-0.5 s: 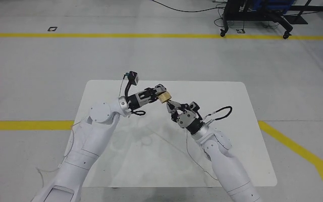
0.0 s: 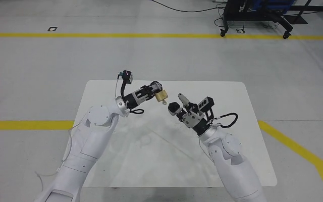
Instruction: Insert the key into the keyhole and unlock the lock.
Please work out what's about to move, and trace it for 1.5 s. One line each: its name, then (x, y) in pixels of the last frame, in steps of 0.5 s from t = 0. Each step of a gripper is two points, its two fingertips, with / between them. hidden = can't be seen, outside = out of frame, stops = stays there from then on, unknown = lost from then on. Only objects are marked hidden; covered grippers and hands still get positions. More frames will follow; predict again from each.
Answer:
brass padlock: (160, 93) (172, 120) (170, 121) (164, 122)
small metal key: (164, 102) (175, 127) (173, 128) (167, 128)
robot's left gripper: (161, 85)/(161, 85) (172, 114)/(173, 114) (167, 118)/(173, 119) (155, 99)/(174, 104)
robot's right gripper: (180, 93)/(169, 105) (229, 89)/(207, 104) stops

